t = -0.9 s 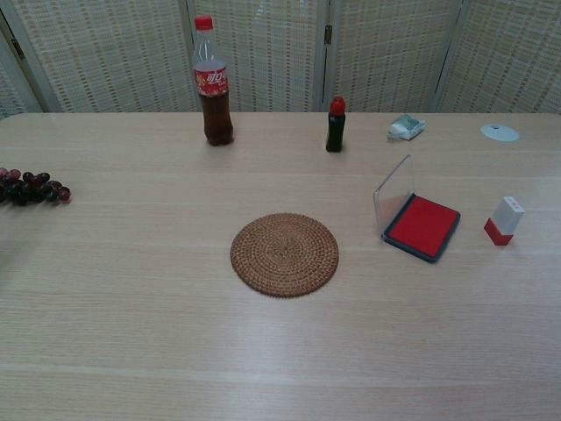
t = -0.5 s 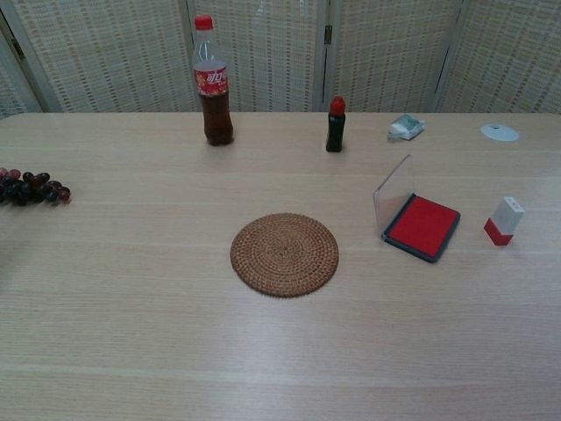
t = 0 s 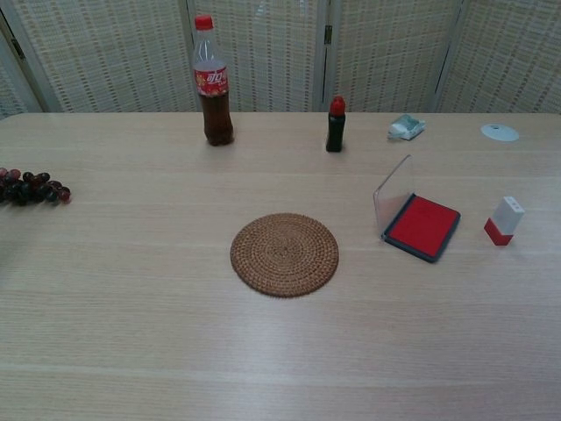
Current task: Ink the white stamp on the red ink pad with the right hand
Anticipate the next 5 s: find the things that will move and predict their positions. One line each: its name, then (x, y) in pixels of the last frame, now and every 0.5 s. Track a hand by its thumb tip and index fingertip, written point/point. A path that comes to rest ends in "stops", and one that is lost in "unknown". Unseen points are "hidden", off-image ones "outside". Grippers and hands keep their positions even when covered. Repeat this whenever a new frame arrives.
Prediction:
white stamp with red base: (504, 221) (504, 221) (504, 221) (504, 221) (504, 221) (504, 221) (504, 221) (504, 221) (504, 221) (496, 211) (476, 198)
right robot hand: outside (559, 185)/(530, 150) (559, 199)/(525, 165) (550, 209)/(515, 175) (541, 218)/(507, 185) (531, 218)/(502, 193) (526, 217)/(500, 198) (523, 218)/(499, 200) (517, 215)/(496, 201) (510, 203)/(488, 191) (490, 191)/(468, 178)

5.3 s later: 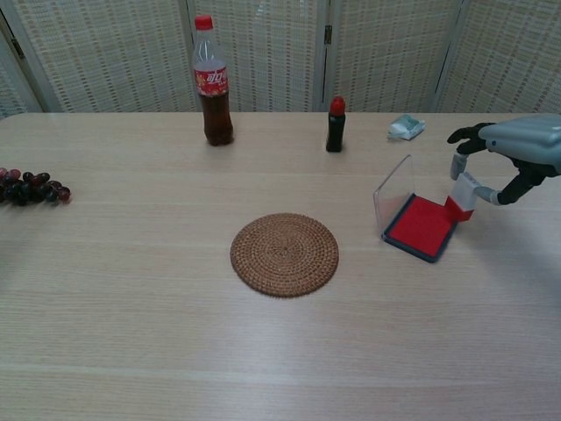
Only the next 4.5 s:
white stamp with red base: (463, 197) (446, 201) (445, 204) (447, 206) (445, 202) (478, 195) (507, 209) (508, 222) (502, 230) (497, 231)
right robot hand: (476, 190)/(455, 177) (458, 195)/(437, 182) (454, 198)/(436, 185) (458, 201)/(439, 189) (456, 196)/(437, 184) (495, 189)/(471, 177) (525, 204)/(499, 190) (525, 217)/(501, 203) (518, 225)/(494, 210) (521, 232)/(485, 198)

